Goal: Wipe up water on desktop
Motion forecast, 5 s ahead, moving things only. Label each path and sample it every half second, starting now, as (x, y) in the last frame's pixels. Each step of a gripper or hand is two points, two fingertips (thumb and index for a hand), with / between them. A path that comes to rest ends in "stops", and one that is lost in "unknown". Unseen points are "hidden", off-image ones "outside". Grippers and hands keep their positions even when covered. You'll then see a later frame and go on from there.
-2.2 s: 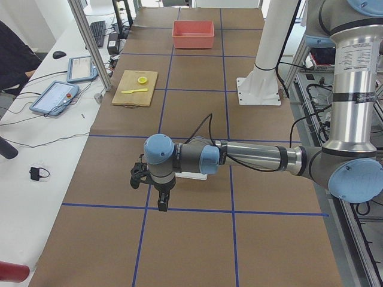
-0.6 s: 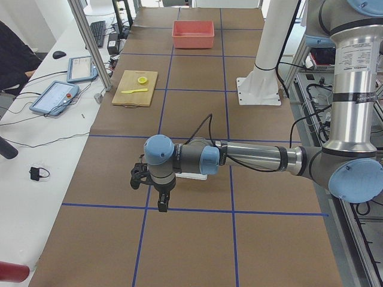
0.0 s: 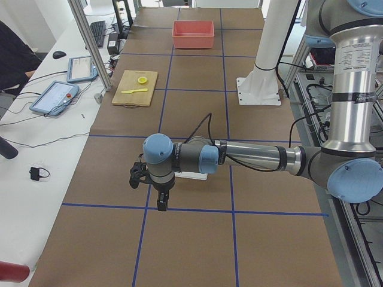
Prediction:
robot's left gripper: (164, 206)/(168, 185) (152, 195)/(158, 174) (144, 180)/(151, 160) (148, 164)/(151, 145) (160, 160)/(161, 142) (163, 165)/(165, 147) (167, 166)/(168, 148) (173, 167)/(174, 149) (175, 163)/(176, 150) (175, 160)/(176, 153) (178, 156)/(178, 156)

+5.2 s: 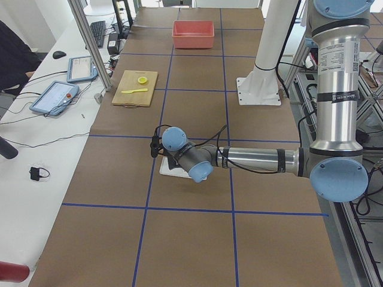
grey and pink cloth: (178, 159) hidden hidden hidden hidden (163, 75) (171, 67) (176, 63) (179, 62) (182, 62) (184, 62)
bystander's left hand: outside outside outside outside outside outside (44, 54)/(48, 54) (49, 49)/(53, 47) (53, 45)/(57, 42) stops
robot's left gripper: (179, 154)/(179, 154) (173, 145)/(173, 144) (156, 115)/(156, 114) (151, 94)/(150, 94) (156, 78)/(156, 78) (161, 64)/(160, 63) (170, 56)/(170, 55) (174, 53)/(174, 53) (177, 53)/(177, 53) (181, 53)/(180, 53) (182, 53)/(182, 53)
robot's right gripper: (183, 5)/(183, 1) (182, 5)/(182, 1) (182, 6)/(180, 3) (181, 9)/(178, 7) (174, 16)/(169, 13) (178, 35)/(171, 31) (189, 49)/(181, 45) (193, 54)/(184, 50) (194, 56)/(186, 52) (193, 57)/(186, 53) (191, 56)/(188, 55)

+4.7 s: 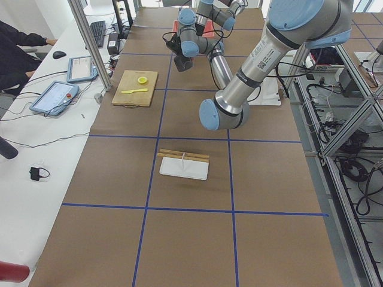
grey and pink cloth: (183, 62) (184, 62) (185, 62) (186, 62) hidden hidden hidden hidden hidden (221, 66) (212, 67)
bystander's left hand: (53, 44)/(57, 42) (51, 46)/(55, 44) (49, 48)/(52, 47) (48, 50)/(51, 48) outside (43, 58)/(47, 56) stops
robot's left gripper: (181, 53)/(181, 53) (182, 54)/(181, 53) (184, 56)/(178, 51) (179, 62)/(169, 51) (175, 73)/(168, 60) (169, 80)/(165, 67) (165, 85)/(161, 71) (164, 91)/(163, 77) (163, 94)/(162, 80) (162, 95)/(161, 82) (162, 96)/(161, 83)
robot's right gripper: (192, 57)/(187, 54) (190, 56)/(189, 55) (189, 56)/(189, 56) (186, 53)/(186, 53) (181, 47)/(181, 47) (179, 43)/(179, 43) (181, 48)/(181, 48) (190, 56)/(190, 56) (208, 64)/(208, 64) (222, 64)/(222, 64) (214, 65)/(214, 65)

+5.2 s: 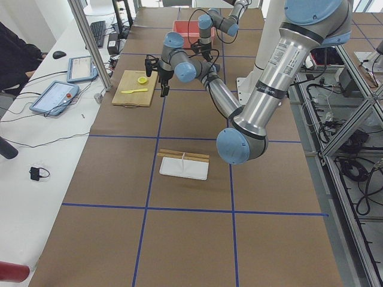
grey and pink cloth: (208, 68) hidden hidden hidden hidden (209, 60) (207, 60) (191, 56) (177, 51) (170, 42) (176, 25)
bystander's left hand: (44, 57)/(47, 56) (44, 57)/(48, 55) (45, 56)/(48, 54) (45, 56)/(48, 54) (44, 56)/(48, 54) (44, 56)/(48, 54) (45, 54)/(49, 53) (45, 55)/(49, 53) (45, 54)/(50, 52) (50, 48)/(54, 46) outside
robot's right gripper: (208, 65)/(208, 64) (189, 63)/(189, 63) (176, 55)/(176, 55) (178, 57)/(178, 57) (192, 59)/(192, 58) (210, 58)/(210, 58) (207, 58)/(207, 58) (186, 52)/(186, 52) (177, 48)/(177, 48) (171, 38)/(171, 38) (169, 13)/(169, 13)

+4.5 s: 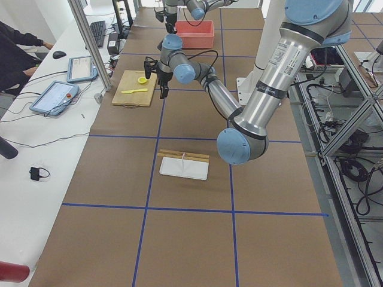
grey and pink cloth: (170, 44) (175, 27) (180, 17) (186, 27) (190, 35) stops
robot's left gripper: (162, 98)/(160, 85) (162, 98)/(160, 85) (162, 98)/(160, 85) (162, 98)/(160, 85) (162, 98)/(160, 84) (152, 110)/(153, 95) (145, 159)/(152, 142) (161, 194)/(166, 175) (168, 203)/(171, 182) (173, 210)/(175, 188) (171, 210)/(173, 188)
robot's right gripper: (172, 40)/(171, 40) (169, 15)/(169, 15) (184, 10)/(184, 10) (191, 14)/(191, 13) (193, 12)/(193, 8) (192, 10)/(192, 5) (191, 7)/(191, 2) (190, 4)/outside stops

